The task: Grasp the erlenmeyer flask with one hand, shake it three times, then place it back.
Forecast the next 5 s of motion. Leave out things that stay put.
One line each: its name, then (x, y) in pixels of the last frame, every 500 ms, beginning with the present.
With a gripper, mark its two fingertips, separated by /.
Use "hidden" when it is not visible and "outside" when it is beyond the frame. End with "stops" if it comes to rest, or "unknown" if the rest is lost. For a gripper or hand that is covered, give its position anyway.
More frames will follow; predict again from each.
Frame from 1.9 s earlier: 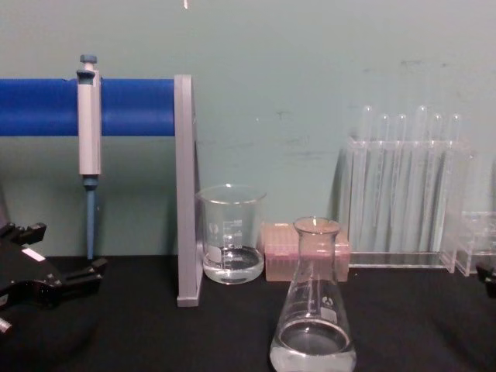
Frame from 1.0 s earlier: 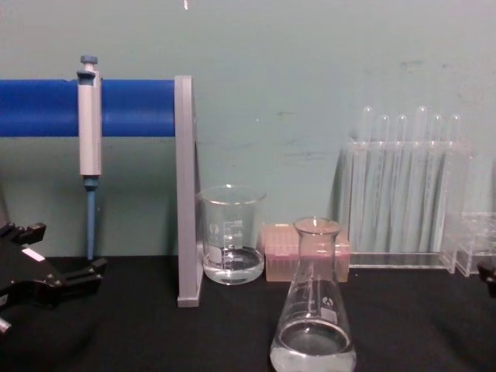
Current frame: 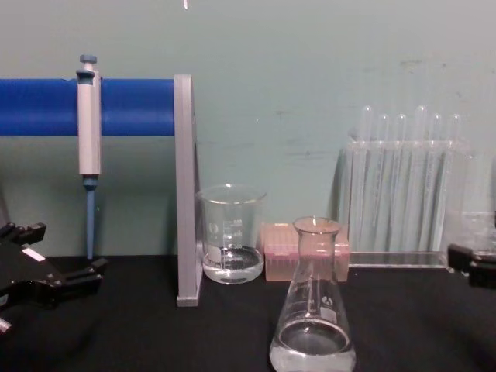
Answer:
glass erlenmeyer flask: (314, 305) (314, 305) (314, 305) (314, 305) (314, 305) (314, 305) (314, 305) (314, 305) (314, 305) (316, 303) (319, 293)
robot's right gripper: (452, 252)/outside (406, 253)/(448, 215) (354, 251)/(394, 219) (323, 248)/(361, 220) (304, 248)/(341, 221) (290, 251)/(327, 223) (288, 253)/(325, 225) (288, 253)/(325, 225) (291, 250)/(321, 227) (298, 244)/(315, 232) (298, 244)/(315, 232)

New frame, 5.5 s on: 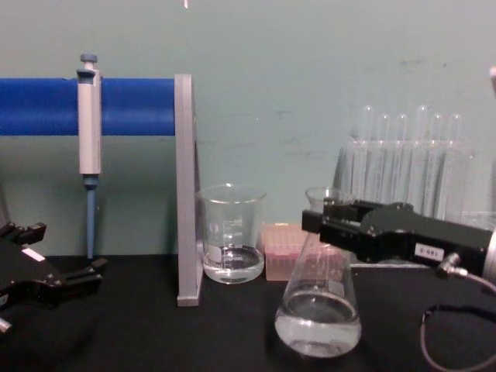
glass erlenmeyer flask: (322, 280) (337, 225) (353, 212) (364, 211) (360, 213) (344, 216) (324, 219) (305, 223) (376, 198) (450, 183) (470, 181)
robot's right gripper: (306, 216)/(324, 205) (325, 156)/(346, 149) (340, 139)/(365, 132) (355, 140)/(382, 133) (352, 141)/(379, 133) (310, 146)/(334, 136) (259, 163)/(279, 147) (275, 152)/(298, 137) (361, 119)/(389, 110) (454, 111)/(485, 106) (471, 113)/outside

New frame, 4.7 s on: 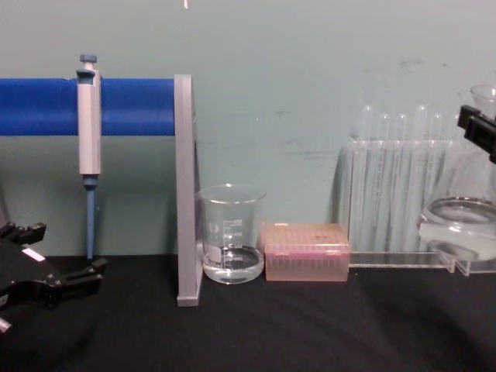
glass erlenmeyer flask: (475, 181) (467, 181) (389, 185) (320, 196) (295, 203) (314, 192) (380, 177) (443, 171) (458, 172) (403, 177) (344, 185)
robot's right gripper: (469, 112)/outside (460, 112)/(491, 107) (382, 113)/(410, 105) (304, 117)/(330, 106) (278, 122)/(303, 109) (296, 116)/(321, 104) (370, 104)/(398, 96) (440, 101)/(469, 94) (462, 104)/(491, 98) (395, 109)/(422, 101) (328, 109)/(353, 99)

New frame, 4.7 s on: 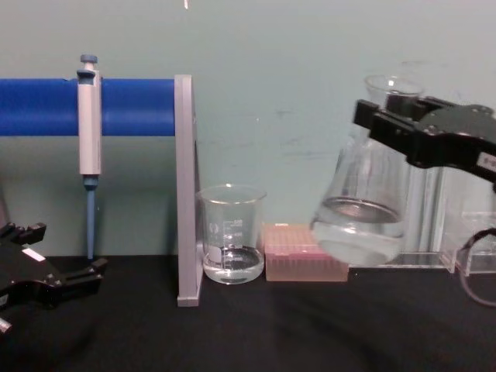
glass erlenmeyer flask: (370, 179) (326, 188) (323, 190) (322, 194) (323, 206) (322, 223) (319, 246) (316, 266) (312, 283) (310, 295) (310, 303)
robot's right gripper: (363, 107)/(389, 98) (317, 113)/(341, 102) (311, 115)/(335, 104) (312, 117)/(335, 107) (311, 133)/(334, 123) (309, 154)/(330, 143) (306, 178)/(325, 166) (299, 199)/(317, 186) (294, 221)/(311, 207) (291, 232)/(307, 217) (291, 246)/(307, 231)

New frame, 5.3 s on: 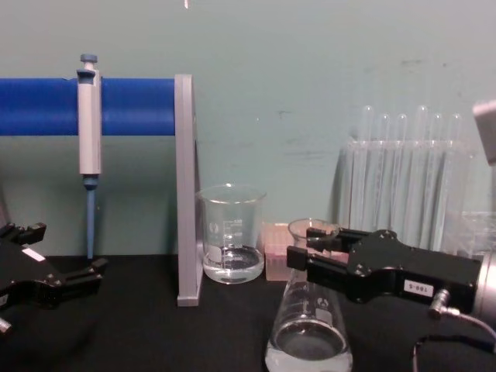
robot's right gripper: (291, 250)/(307, 235) (292, 251)/(308, 236) (293, 252)/(309, 237) (293, 253)/(309, 238) (286, 262)/(315, 235) (283, 264)/(319, 231) (284, 263)/(320, 230) (313, 273)/(348, 239) (394, 253)/(436, 226) (408, 226)/(461, 205) (402, 252)/(455, 232)

